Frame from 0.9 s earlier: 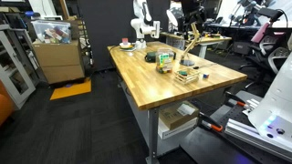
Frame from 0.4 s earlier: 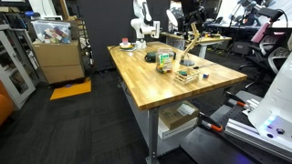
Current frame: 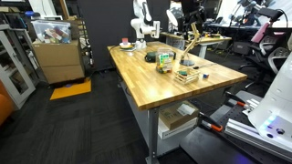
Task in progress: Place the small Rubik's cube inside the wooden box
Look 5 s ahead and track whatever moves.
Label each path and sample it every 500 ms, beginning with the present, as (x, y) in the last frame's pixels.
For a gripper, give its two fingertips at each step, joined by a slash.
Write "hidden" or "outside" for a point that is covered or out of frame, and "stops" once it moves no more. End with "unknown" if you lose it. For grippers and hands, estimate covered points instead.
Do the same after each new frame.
gripper: (199, 33)/(186, 39) (204, 40)/(190, 44) (213, 41)/(198, 44) (213, 43)/(197, 45) (220, 48)/(205, 49) (221, 50)/(205, 50) (219, 52)/(204, 52) (213, 60)/(200, 59) (212, 60)/(199, 59) (212, 64)/(200, 62) (214, 70)/(202, 68)

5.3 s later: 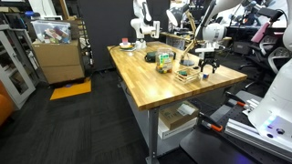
small Rubik's cube: (206, 76) (206, 76) (205, 75) (204, 70) (202, 65) (199, 62) (192, 65) (193, 67) (201, 68) (213, 69) (213, 75)
gripper: (213, 73)/(202, 72) (212, 76)/(202, 75) (209, 77)/(205, 76) (210, 75)/(206, 75) (209, 66)/(206, 66) (202, 63)/(198, 62) (194, 67)/(190, 66) (195, 69)/(191, 69) (207, 67)/(202, 67) (215, 70)/(211, 70) (216, 75)/(210, 75)

